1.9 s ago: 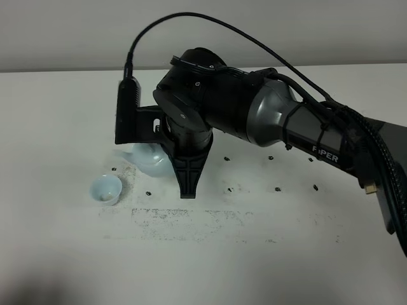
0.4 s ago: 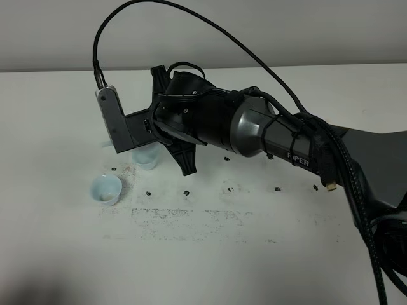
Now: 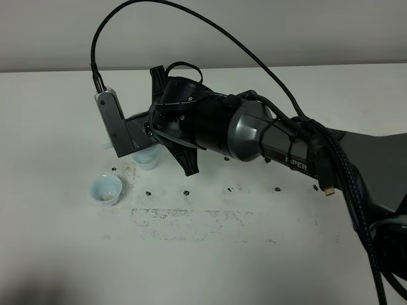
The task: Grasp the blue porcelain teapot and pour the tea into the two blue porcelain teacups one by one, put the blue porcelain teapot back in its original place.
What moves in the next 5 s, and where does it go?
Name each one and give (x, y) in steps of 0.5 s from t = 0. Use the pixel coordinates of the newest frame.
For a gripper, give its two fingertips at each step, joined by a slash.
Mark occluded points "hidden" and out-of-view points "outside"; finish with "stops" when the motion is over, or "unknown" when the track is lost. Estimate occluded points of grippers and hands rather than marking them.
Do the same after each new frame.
pale blue porcelain teapot: (140, 135) (141, 151) (135, 147) (129, 150) (128, 149) (128, 147) (129, 146) stops
black robot gripper: (167, 134)/(165, 127) (166, 147)/(163, 141) (160, 144)/(157, 137) (154, 147)/(150, 140) (153, 145)/(149, 139) (153, 143)/(149, 137) (153, 142)/(148, 136) stops

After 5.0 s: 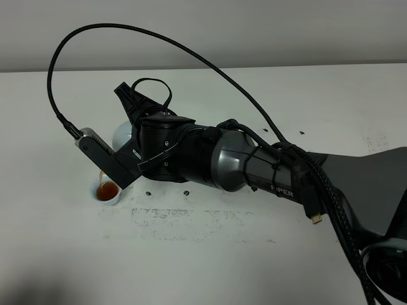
pale blue porcelain teapot: (130, 144) (130, 144) (130, 143) (130, 142) (130, 139) (130, 164) (133, 196) (136, 209) (142, 178) (157, 109) (160, 96)
black robot gripper: (153, 140)/(148, 134) (153, 140)/(148, 134) (153, 140)/(148, 134) (155, 139)/(151, 133) (158, 137)/(157, 131) (157, 171)/(158, 165) (158, 209)/(161, 202) (159, 221)/(163, 214) (167, 185)/(169, 179) (184, 107)/(183, 101) (188, 90)/(184, 84)

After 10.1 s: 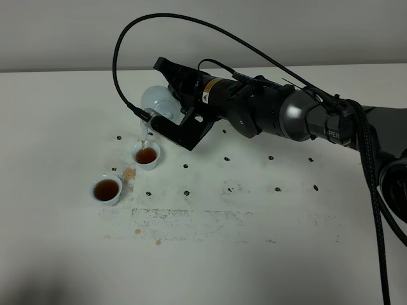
pale blue porcelain teapot: (160, 107) (160, 107) (160, 107) (164, 101) (172, 83) (176, 102) (180, 126) (183, 151) (199, 142) (218, 124) (230, 112)
black robot gripper: (182, 97)/(177, 93) (182, 97)/(177, 93) (182, 98)/(177, 93) (188, 96)/(185, 90) (200, 89)/(200, 82) (201, 114)/(204, 108) (200, 145)/(205, 140) (199, 176)/(206, 172) (215, 169)/(222, 166) (234, 154)/(241, 150) (245, 142)/(252, 139)

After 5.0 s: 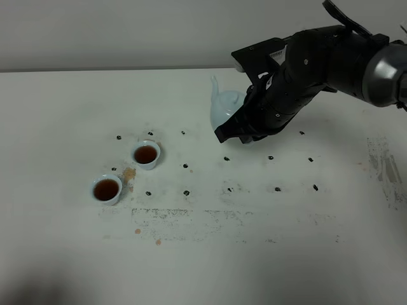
pale blue porcelain teapot: (230, 112) (219, 112) (221, 121) (228, 114) (227, 117) stops
black robot gripper: (245, 142)/(252, 139) (233, 136)/(241, 132) (235, 142)/(243, 137) (240, 134)/(248, 130) (239, 138)/(247, 133) (239, 139)/(247, 135) (237, 141)/(246, 136) (233, 143)/(249, 137) (262, 128)/(282, 123) (296, 110)/(320, 107) (388, 125)/(406, 121)

